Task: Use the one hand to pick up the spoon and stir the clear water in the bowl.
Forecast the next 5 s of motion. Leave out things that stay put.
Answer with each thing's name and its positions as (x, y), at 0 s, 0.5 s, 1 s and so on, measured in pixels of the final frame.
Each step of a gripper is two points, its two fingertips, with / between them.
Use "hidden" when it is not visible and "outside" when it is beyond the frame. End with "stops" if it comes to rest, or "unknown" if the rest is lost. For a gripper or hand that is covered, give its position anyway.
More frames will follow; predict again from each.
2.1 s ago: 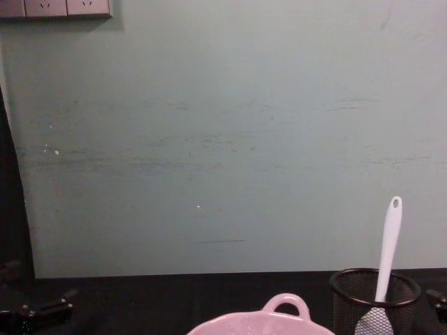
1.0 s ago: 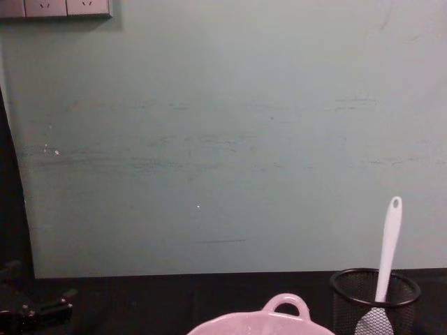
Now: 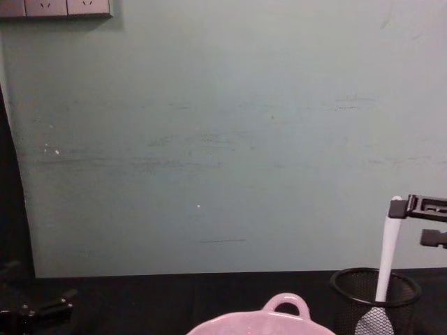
white silicone spatula: (383, 279) (383, 279) (383, 279) (383, 279) (383, 274) (387, 252) (387, 182) (339, 153) (296, 227) (270, 282) (259, 280)
robot's right gripper: (394, 209)/(426, 234) (370, 211)/(399, 233) (365, 212)/(393, 234) (370, 217)/(387, 230) (380, 222)/(384, 226) (386, 202)/(391, 204) (388, 118)/(392, 119) (321, 77)/(325, 78) (267, 161)/(270, 160) (265, 227)/(268, 224) (222, 229)/(226, 226)

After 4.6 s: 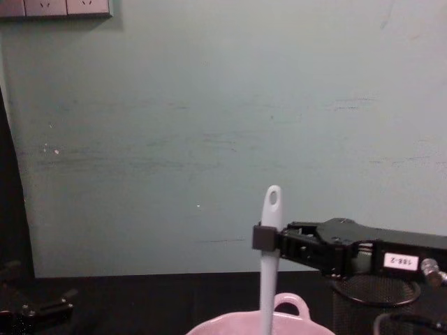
white silicone spatula: (267, 288) (257, 278) (264, 276) (274, 288) (248, 285) (272, 271) (276, 291) (247, 291) (280, 263) (317, 263) (302, 266)
robot's right gripper: (259, 234)/(262, 231) (220, 225)/(224, 222) (251, 215)/(256, 211) (270, 240)/(274, 236) (227, 224)/(232, 221) (266, 209)/(271, 205) (269, 242)/(274, 238) (210, 238)/(216, 234) (266, 200)/(271, 197) (307, 209)/(312, 205) (301, 202)/(306, 198)

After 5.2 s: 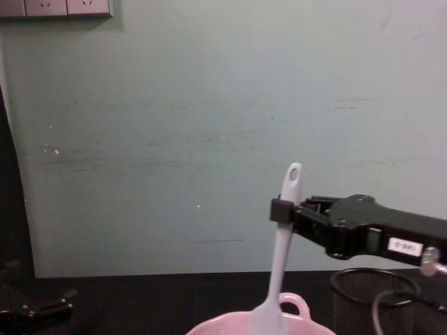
white silicone spatula: (279, 267) (284, 278) (269, 298) (254, 282) (274, 280) (270, 303) (235, 282) (288, 270) (270, 294) (226, 283) (277, 270)
robot's right gripper: (276, 208)/(280, 204) (276, 222)/(281, 218) (261, 249)/(265, 244) (225, 227)/(230, 223) (268, 216)/(273, 212) (255, 252)/(260, 248) (224, 227)/(230, 224) (275, 216)/(281, 212) (256, 240)/(261, 236) (215, 225)/(222, 222) (261, 216)/(267, 212)

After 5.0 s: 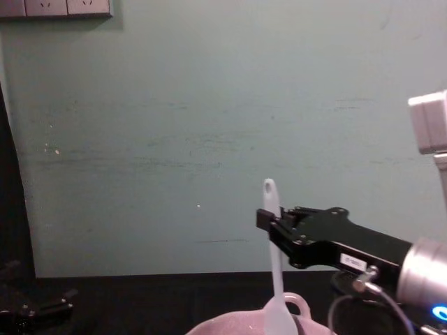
white silicone spatula: (277, 270) (269, 268) (261, 266) (254, 266) (249, 269) (244, 273) (251, 278) (274, 286) (239, 292) (252, 276) (273, 276)
robot's right gripper: (261, 216)/(267, 212) (254, 240)/(260, 236) (214, 222)/(220, 219) (263, 204)/(269, 201) (276, 231)/(282, 228) (217, 229)/(223, 226) (252, 205)/(258, 202) (281, 219)/(287, 215) (218, 239)/(225, 236) (224, 209)/(230, 207) (270, 209)/(276, 206)

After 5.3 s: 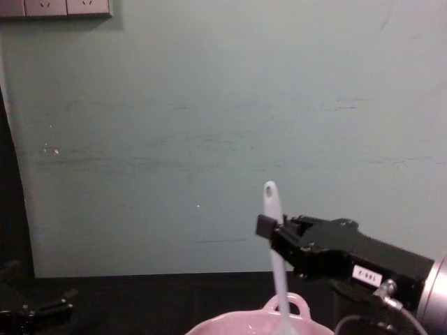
white silicone spatula: (281, 285) (254, 282) (250, 263) (281, 257) (313, 233) (360, 182) (370, 196) (371, 225) (372, 253) (373, 265) (373, 272)
robot's right gripper: (260, 223)/(266, 220) (207, 236)/(213, 234) (237, 202)/(244, 200) (276, 206)/(282, 203) (304, 166)/(310, 167) (372, 104)/(376, 108) (385, 133)/(388, 137) (377, 174)/(381, 177) (373, 193)/(377, 196) (371, 205)/(374, 207) (368, 215)/(372, 217)

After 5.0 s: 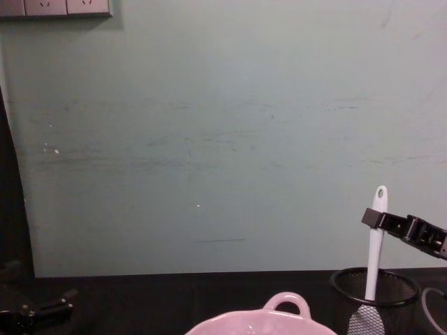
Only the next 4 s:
robot's right gripper: (368, 215)/(372, 217) (367, 220)/(371, 222) (360, 216)/(372, 222) (353, 212)/(379, 225) (368, 217)/(406, 213) (413, 217)/outside outside outside outside

